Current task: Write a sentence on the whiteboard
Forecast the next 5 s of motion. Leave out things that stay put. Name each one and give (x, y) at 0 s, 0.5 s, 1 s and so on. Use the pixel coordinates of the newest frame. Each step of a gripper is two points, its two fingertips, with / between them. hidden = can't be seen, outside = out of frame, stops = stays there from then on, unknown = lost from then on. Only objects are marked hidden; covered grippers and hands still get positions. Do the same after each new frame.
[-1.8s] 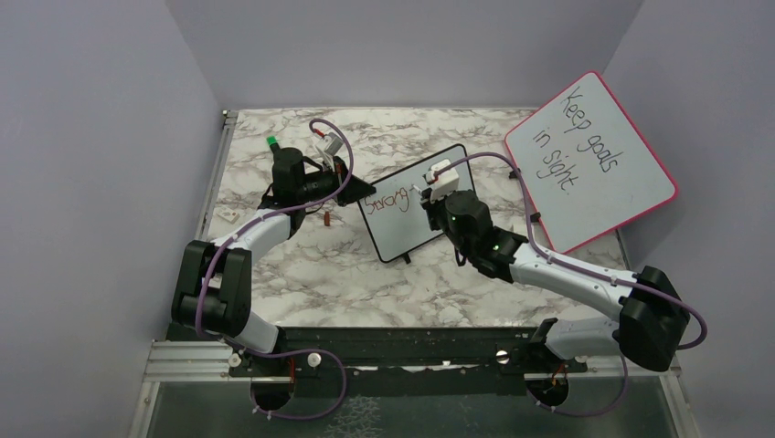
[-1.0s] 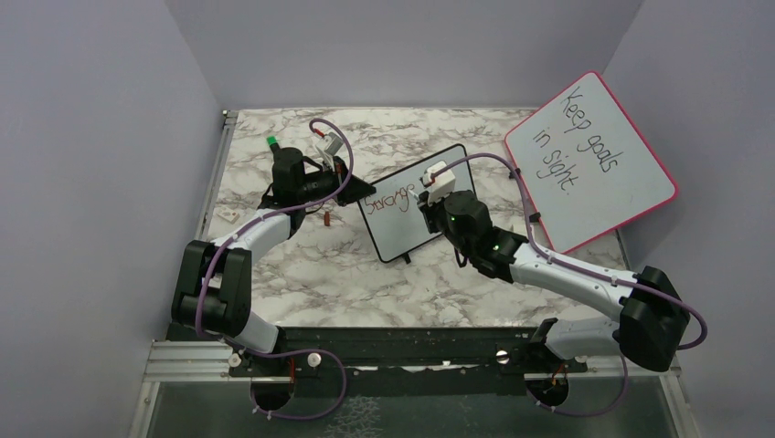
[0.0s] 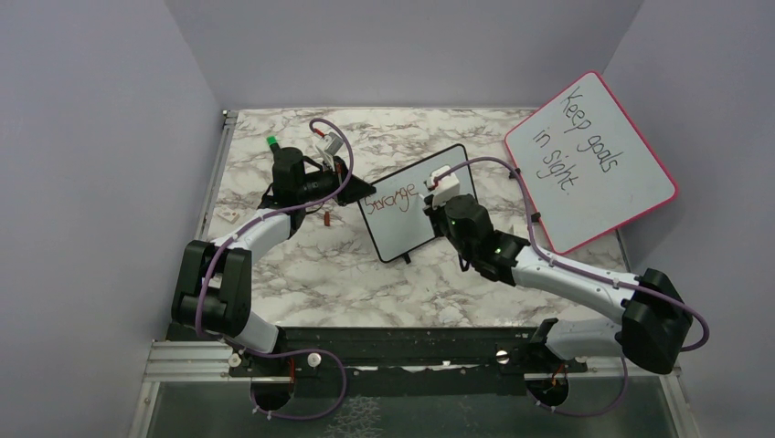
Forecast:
red-ink marker: (430, 205) (433, 197) (432, 195) (430, 194) (431, 195) (434, 201) (434, 201) (432, 196) (432, 193) (437, 191) (442, 190)
robot's right gripper: (429, 204)/(433, 203) (431, 198)/(434, 196) (429, 197)/(432, 195) (427, 195)/(431, 193) (428, 196)/(431, 194) (432, 204)/(435, 203) (432, 203)/(435, 201) (430, 199)/(433, 197) (430, 194)/(433, 192) (433, 192)/(436, 191) (438, 187)/(442, 186)

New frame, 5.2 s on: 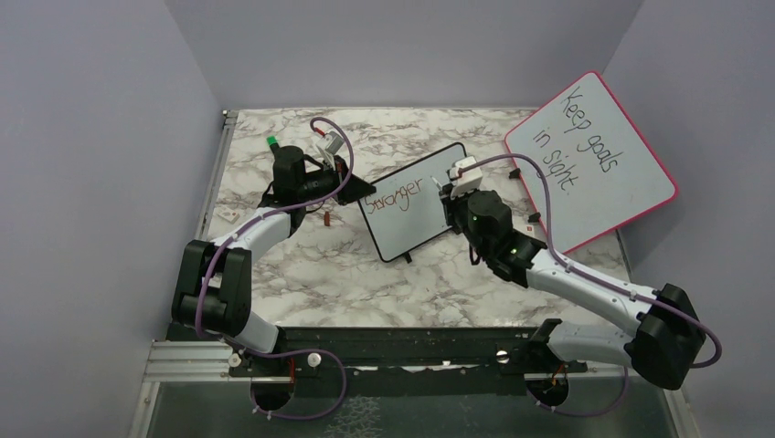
red-ink marker: (444, 190) (446, 191) (447, 193) (445, 195) (430, 216) (417, 235) (407, 246) (403, 247) stops
robot's right gripper: (443, 190)/(446, 189) (451, 188)/(455, 186) (445, 193)/(448, 192) (443, 194)/(447, 192) (429, 217)/(432, 215) (413, 240)/(416, 237) (403, 249)/(406, 247) (400, 250)/(403, 247) (393, 246)/(396, 244) stops

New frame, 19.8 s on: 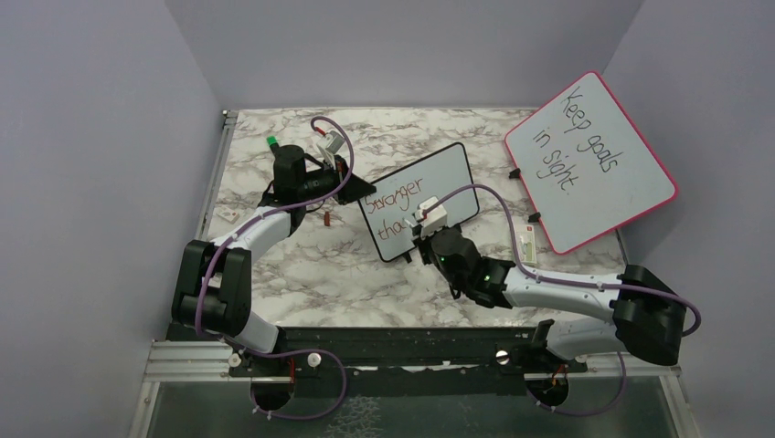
red-ink marker: (418, 230) (419, 231) (420, 234) (421, 236) (421, 233) (422, 229) (423, 225) (426, 227) (427, 228) (441, 224) (443, 219)
robot's right gripper: (415, 231)/(418, 229) (416, 232)/(419, 230) (418, 237)/(422, 235) (418, 238)/(422, 236) (418, 233)/(421, 232) (418, 229)/(421, 227) (421, 224)/(424, 222) (424, 226)/(427, 225) (425, 231)/(429, 230) (435, 227)/(438, 226) (440, 220)/(443, 219)

